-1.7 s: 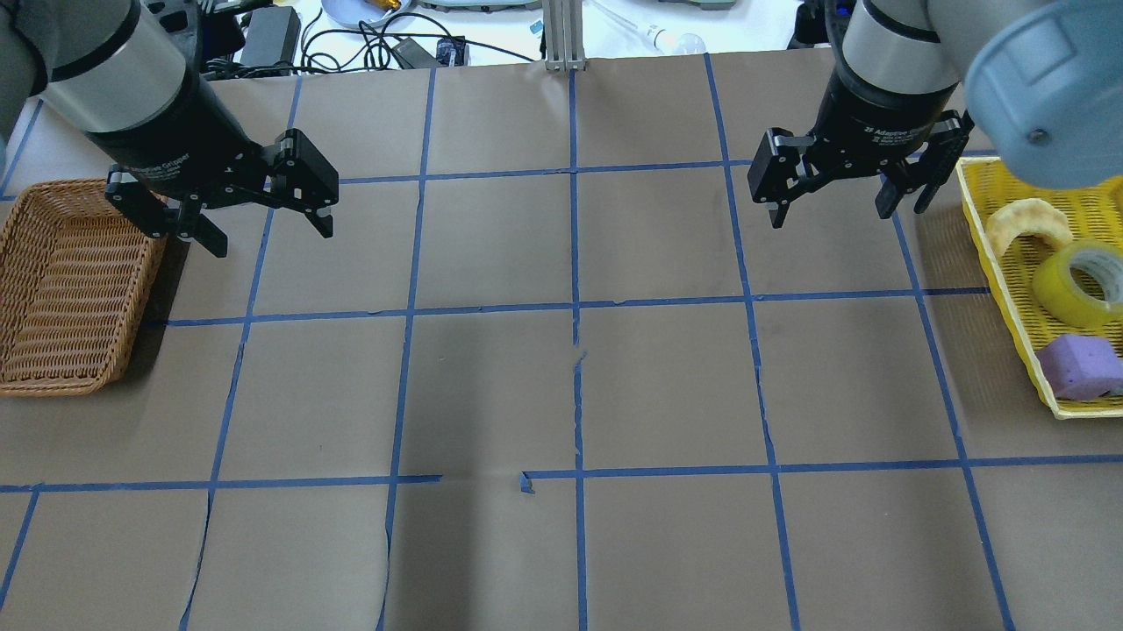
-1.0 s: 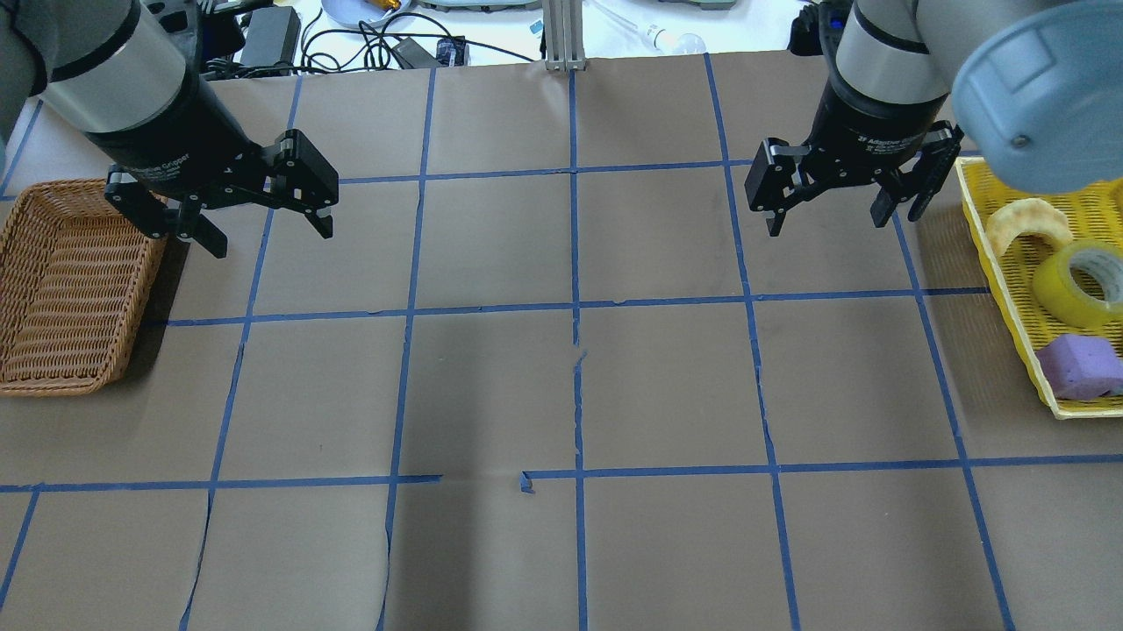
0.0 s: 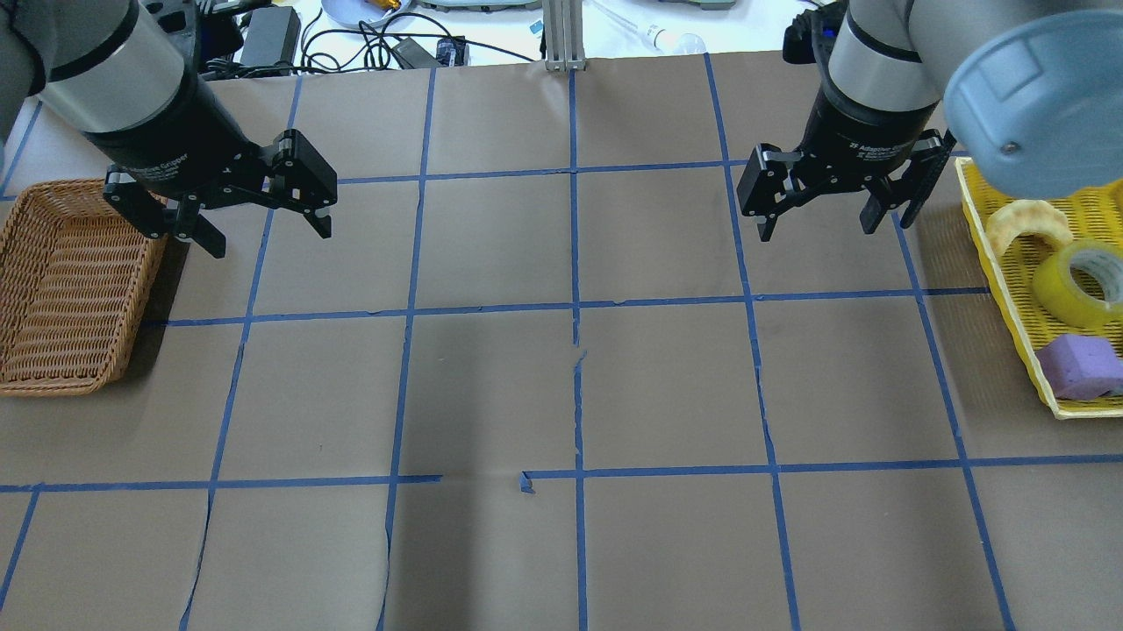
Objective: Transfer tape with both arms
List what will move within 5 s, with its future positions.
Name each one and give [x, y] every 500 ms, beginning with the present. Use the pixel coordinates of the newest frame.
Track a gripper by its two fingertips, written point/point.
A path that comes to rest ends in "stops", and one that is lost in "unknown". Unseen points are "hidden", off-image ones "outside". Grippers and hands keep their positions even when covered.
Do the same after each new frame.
yellow tape roll: [1083, 282] [1083, 282] [1083, 282] [1083, 282] [1083, 282] [1083, 282] [1083, 282] [1087, 271] [1076, 217] [852, 202] [742, 225]
robot's right gripper: [765, 234]/[860, 228] [736, 231]/[828, 231] [784, 203]/[872, 208] [932, 166]/[1011, 174] [1006, 208]/[1079, 215] [1042, 244]/[1115, 254] [1032, 266]/[1098, 276] [1056, 268]/[1075, 271] [1035, 202]/[1053, 204] [811, 179]/[827, 183] [616, 219]/[630, 224]

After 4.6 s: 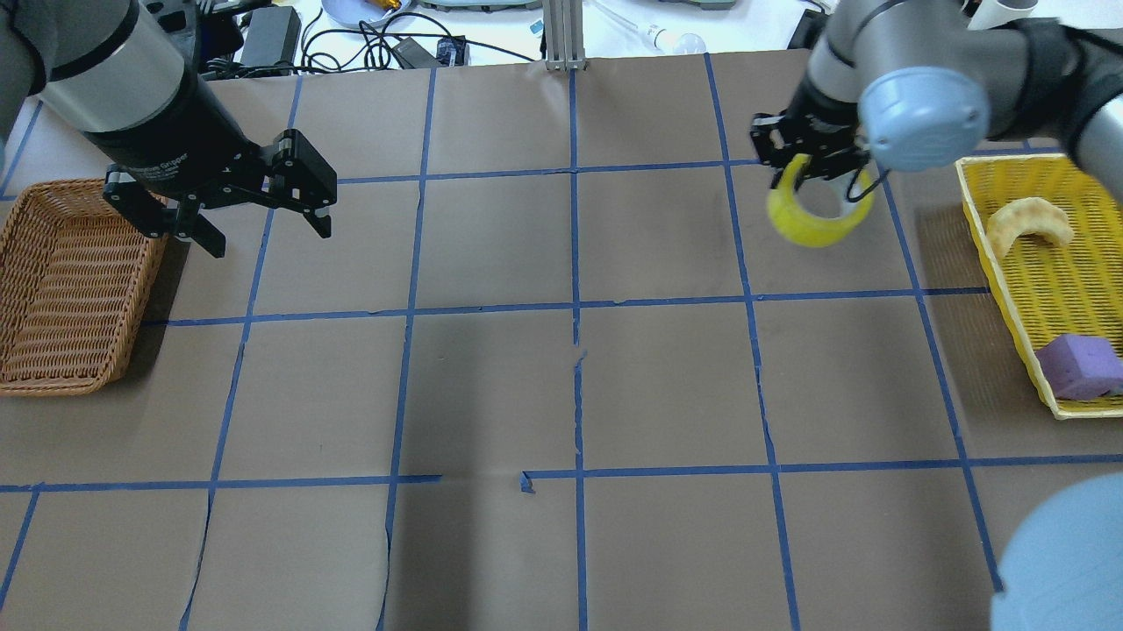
yellow tape roll: [819, 200] [729, 229] [639, 258] [561, 282] [561, 279] [561, 279] [561, 279] [560, 267] [558, 256] [368, 244] [177, 233]
robot's left gripper: [226, 249]/[324, 230] [225, 250]/[323, 230] [224, 251]/[322, 232] [221, 250]/[318, 229] [222, 249]/[318, 227] [303, 274]/[383, 241] [457, 299]/[510, 257] [514, 300]/[545, 266] [527, 281]/[537, 272] [409, 215]/[422, 209] [148, 208]/[161, 210]
robot's right gripper: [772, 184]/[788, 188] [603, 224]/[616, 228] [550, 249]/[564, 253] [522, 265]/[548, 271] [533, 225]/[596, 238] [684, 193]/[762, 195] [744, 217]/[829, 216] [765, 207]/[851, 207] [777, 197]/[865, 197] [775, 198]/[863, 188] [768, 200]/[856, 188]

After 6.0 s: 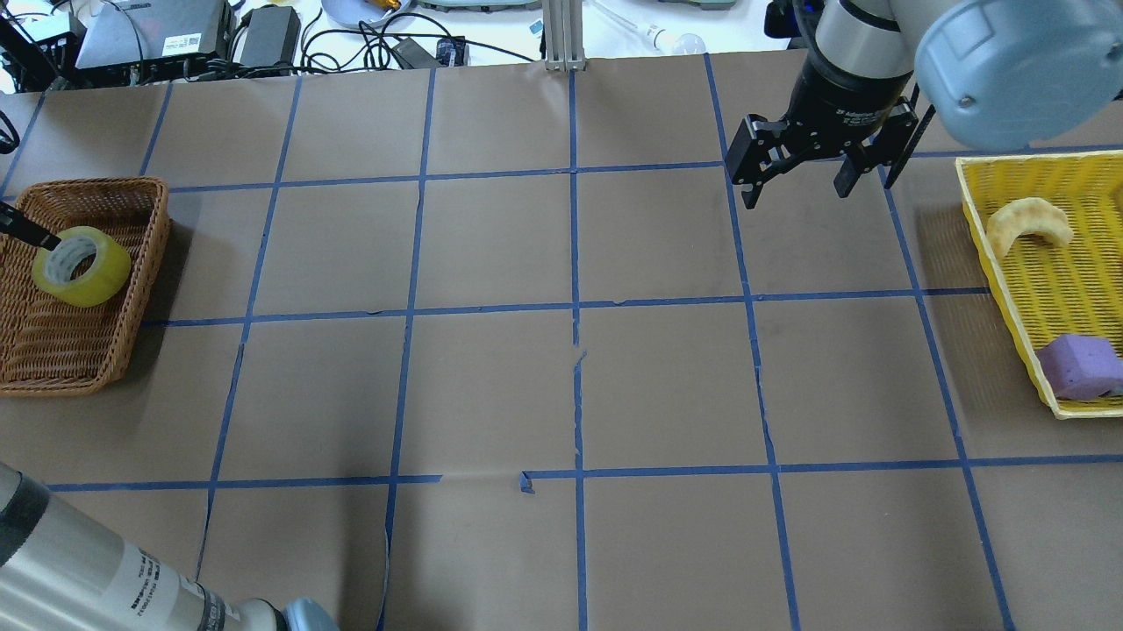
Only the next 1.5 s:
robot's left gripper: [20, 223]/[50, 239] [48, 168]/[108, 186] [205, 143]/[290, 144] [299, 173]/[390, 167]

